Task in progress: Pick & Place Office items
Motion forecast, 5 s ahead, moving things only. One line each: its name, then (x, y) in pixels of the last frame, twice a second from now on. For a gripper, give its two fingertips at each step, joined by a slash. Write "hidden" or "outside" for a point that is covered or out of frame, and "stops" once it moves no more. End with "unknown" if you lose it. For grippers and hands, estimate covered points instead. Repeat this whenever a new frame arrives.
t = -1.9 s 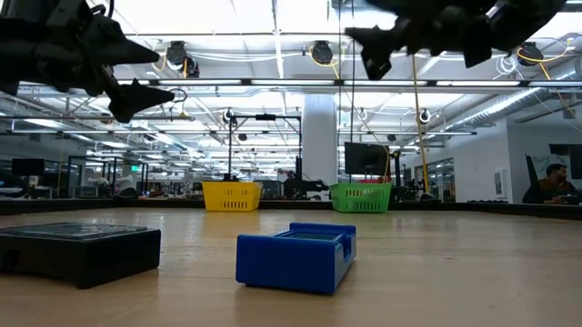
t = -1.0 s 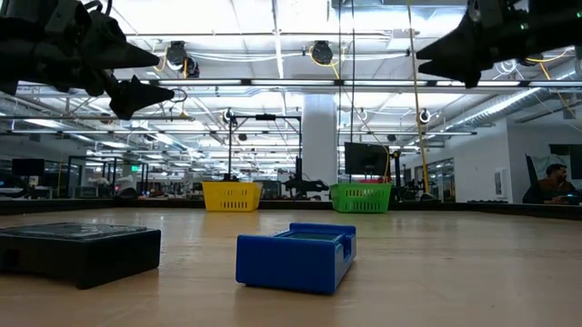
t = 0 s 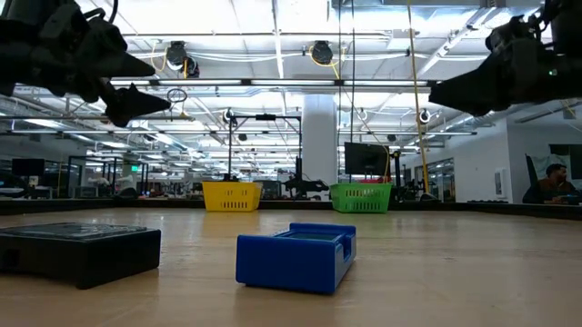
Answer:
black flat box: (75, 253) (75, 253) (75, 253) (75, 253) (75, 253) (70, 256) (138, 227) (211, 188) (254, 143) (254, 131) (234, 147)
robot's left gripper: (172, 104)/(156, 73) (171, 118)/(156, 89) (181, 93)/(157, 57) (174, 102)/(86, 70) (120, 241)/outside (124, 262)/outside (152, 261)/(99, 285) (249, 178)/(241, 185) (277, 131)/(277, 125) (267, 130)/(272, 126) (238, 148)/(247, 144)
robot's right gripper: (432, 86)/(429, 93) (446, 90)/(441, 97) stops

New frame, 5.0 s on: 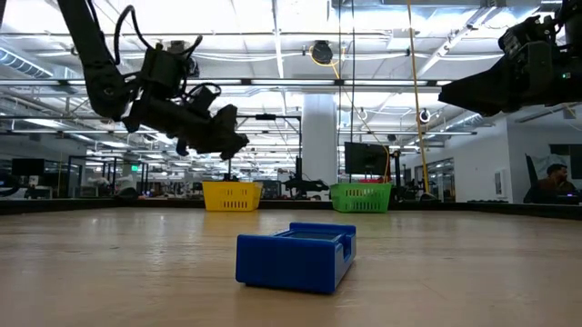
black flat box: (234, 147) (233, 165) (232, 187) (232, 202) stops
blue rectangular box: (296, 257) (296, 257) (296, 257) (296, 257) (296, 257) (296, 257) (296, 257) (296, 257) (275, 245) (252, 232) (229, 219)
robot's left gripper: (238, 148)/(247, 144) (236, 163)/(246, 161) (232, 176)/(245, 174) (256, 128)/(266, 128) (269, 46)/(272, 43) (310, 57)/outside (296, 227)/(387, 176) (231, 276)/(320, 255) (214, 271)/(270, 282) (214, 213)/(239, 243) (187, 172)/(220, 184)

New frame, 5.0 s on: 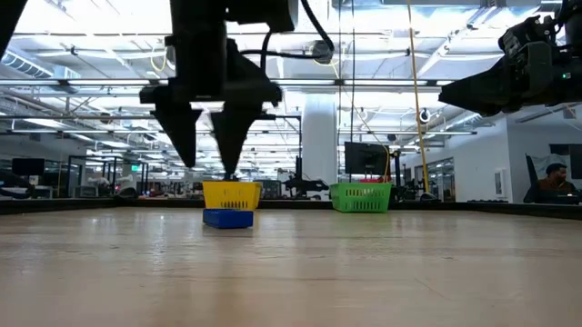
blue rectangular box: (227, 218) (227, 218) (227, 218) (227, 218) (230, 218) (234, 217) (255, 198) (268, 119) (253, 140) (238, 179) (235, 197)
robot's left gripper: (186, 169)/(222, 179) (214, 194)/(255, 191) (212, 190)/(230, 202) (212, 198)/(232, 207) (213, 234)/(234, 242) (217, 236)/(235, 245) (255, 186)/(277, 188) (275, 85)/(294, 74) (232, 149)/(254, 143) (231, 181)/(252, 176) (229, 176)/(257, 170)

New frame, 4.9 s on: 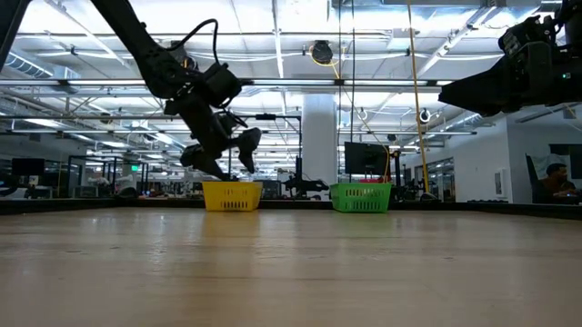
robot's left gripper: (228, 178)/(255, 172) (228, 146)/(250, 137) (188, 101)/(197, 80) (155, 69)/(135, 34) (145, 65)/(127, 33) (147, 71)/(128, 42) (150, 99)/(139, 77) stops
robot's right gripper: (443, 94)/(439, 100) (444, 94)/(439, 100) (444, 94)/(439, 100) (444, 94)/(439, 100) (444, 94)/(439, 100) (444, 94)/(439, 100) (458, 83)/(444, 92) (462, 79)/(446, 89) stops

